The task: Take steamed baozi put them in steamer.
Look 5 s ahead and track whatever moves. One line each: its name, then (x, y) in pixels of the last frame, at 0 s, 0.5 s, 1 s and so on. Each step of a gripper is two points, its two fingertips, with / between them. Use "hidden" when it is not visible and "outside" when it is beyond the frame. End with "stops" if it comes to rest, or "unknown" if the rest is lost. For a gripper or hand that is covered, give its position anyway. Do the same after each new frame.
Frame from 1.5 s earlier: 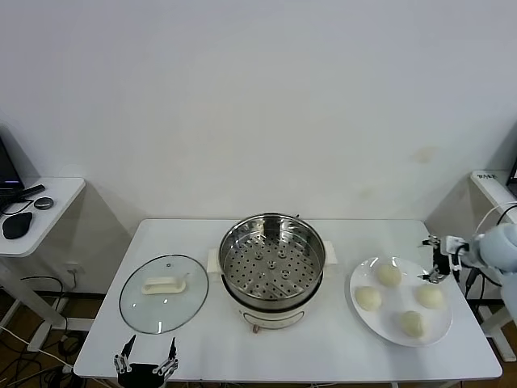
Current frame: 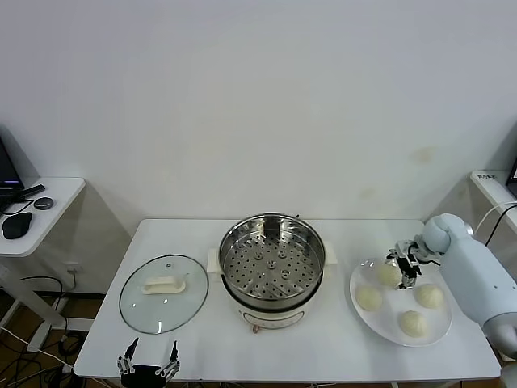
white baozi: (389, 275) (387, 273) (385, 268) (355, 228) (297, 194) (276, 213) (269, 237) stops
robot's left gripper: (138, 338)/(175, 341) (139, 338)/(176, 341) (140, 333)/(177, 336) (131, 321)/(171, 322) (126, 315)/(166, 314) (126, 312)/(166, 311) (126, 313)/(166, 312) (127, 312)/(167, 311) (127, 313)/(167, 311) (129, 311)/(169, 310) (133, 308)/(172, 308)
robot's right gripper: (386, 265)/(395, 287) (386, 266)/(391, 283) (385, 262)/(389, 273) (354, 222)/(358, 233) (287, 182)/(296, 193) (268, 211)/(280, 217) (262, 237)/(274, 239) (262, 238)/(274, 240) (256, 230)/(283, 236) (271, 201)/(297, 217) (348, 218)/(362, 245)

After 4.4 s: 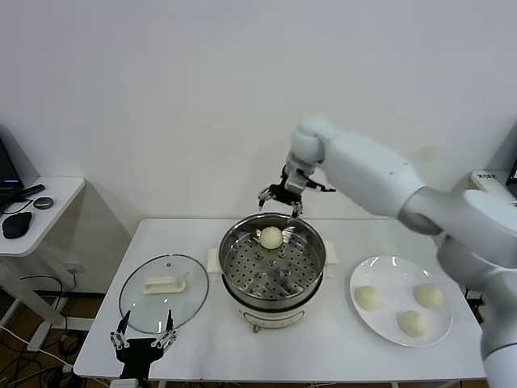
white baozi: (368, 297) (368, 297) (368, 297) (368, 297) (368, 297) (367, 297) (368, 296) (368, 280) (341, 228) (289, 226) (261, 241)
robot's left gripper: (129, 311)/(169, 310) (132, 308)/(171, 308) (134, 313)/(173, 313) (135, 313)/(174, 313) (134, 315)/(173, 315) (135, 316)/(173, 316) (135, 316)/(173, 315) (138, 311)/(176, 311) (133, 300)/(173, 300) (139, 305)/(178, 306) (141, 304)/(180, 305)
robot's right gripper: (263, 209)/(291, 221) (333, 205)/(349, 232) (372, 262)/(382, 291) (379, 282)/(385, 310) (368, 282)/(375, 308) (363, 285)/(370, 311) (365, 290)/(370, 308) (369, 275)/(372, 289) (338, 218)/(342, 232) (281, 218)/(285, 233) (249, 240)/(255, 255)

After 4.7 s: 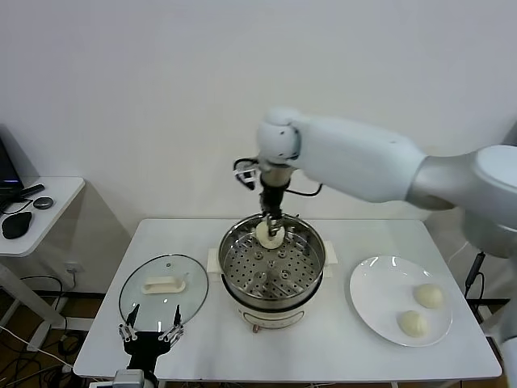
white baozi: (267, 233) (257, 246) (247, 259) (244, 262) stops
robot's left gripper: (138, 304)/(177, 305) (142, 305)/(180, 306) (142, 304)/(181, 305) (143, 304)/(181, 305) (143, 307)/(181, 309) (143, 312)/(182, 314) (142, 317)/(180, 317) (144, 317)/(182, 318) stops
robot's right gripper: (264, 227)/(269, 242) (246, 247)/(251, 262) (241, 254)/(247, 272) (242, 245)/(250, 271) (296, 220)/(306, 247) (383, 262)/(396, 289) (401, 292)/(418, 319) (407, 304)/(424, 332) (408, 309)/(424, 337) (407, 314)/(420, 338) (408, 312)/(415, 326)

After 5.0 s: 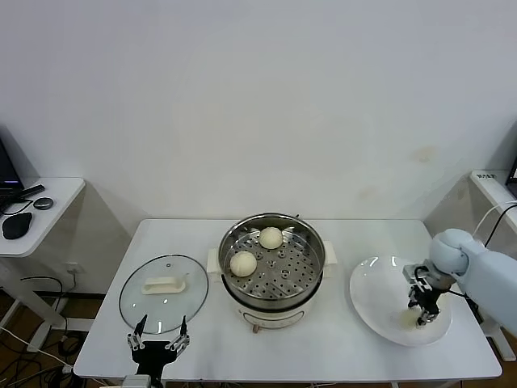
white baozi: (412, 318) (355, 259) (305, 219) (284, 257) (274, 280) (272, 286) stops
robot's left gripper: (146, 315)/(184, 316) (143, 312)/(181, 313) (142, 313)/(180, 312) (141, 309)/(180, 308) (141, 304)/(180, 304) (140, 302)/(179, 302) (140, 305)/(179, 305) (146, 312)/(184, 312) (144, 321)/(182, 321) (144, 326)/(182, 326) (143, 326)/(180, 326)
robot's right gripper: (408, 312)/(415, 326) (367, 246)/(374, 259) (291, 213)/(304, 224) (272, 259)/(289, 261) (264, 285)/(281, 283) (258, 293)/(285, 290) (265, 263)/(299, 272) (348, 217)/(367, 244) (414, 251)/(425, 278) (435, 272)/(444, 300) (429, 278)/(438, 305)

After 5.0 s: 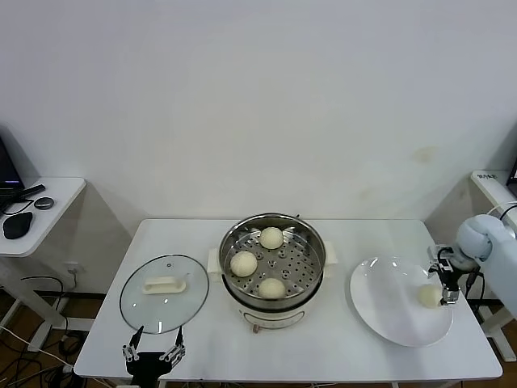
white baozi: (430, 296) (430, 296) (430, 296) (416, 273) (387, 249) (322, 228) (294, 242) (295, 254) (297, 253) (296, 254) (296, 259)
robot's left gripper: (143, 326)/(180, 326) (144, 326)/(181, 326) (146, 326)/(182, 326) (150, 322)/(186, 322) (148, 307)/(185, 309) (151, 301)/(188, 304) (148, 301)/(185, 303) (148, 299)/(185, 301) (146, 299)/(184, 301) (141, 305)/(179, 305) (137, 307)/(176, 306)
robot's right gripper: (429, 278)/(438, 305) (424, 283)/(433, 310) (425, 285)/(433, 310) (426, 282)/(431, 299) (382, 234)/(385, 251) (317, 222)/(318, 240) (292, 237)/(294, 255) (296, 248)/(298, 267) (298, 237)/(299, 264) (302, 188)/(295, 215) (352, 159)/(331, 179)

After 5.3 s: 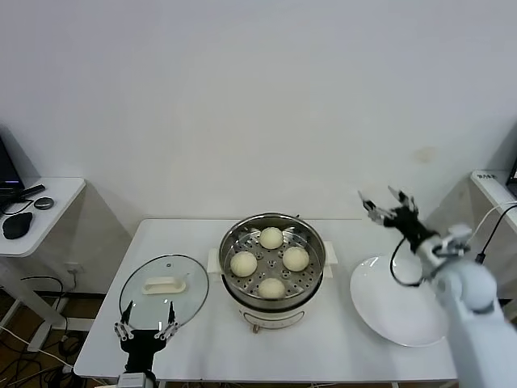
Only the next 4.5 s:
glass lid with cream handle: (164, 293) (164, 293) (164, 293) (164, 293) (164, 293) (164, 293) (164, 293) (163, 293) (161, 295) (147, 290)
robot's left gripper: (132, 302)/(171, 302) (138, 276)/(169, 289) (150, 271)/(158, 290) (147, 267)/(150, 286) (152, 268)/(155, 287) (152, 262)/(156, 282) (151, 253)/(156, 272) (152, 259)/(157, 272) (154, 267)/(155, 270) (140, 261)/(142, 264)
robot's right gripper: (391, 182)/(364, 188) (429, 250)/(400, 244) (432, 277)/(403, 269) (426, 287)/(397, 278) (424, 293)/(396, 283) (423, 296)/(396, 286) (424, 299)/(397, 289) (424, 299)/(395, 289) (418, 296)/(390, 287) (419, 292)/(390, 283)

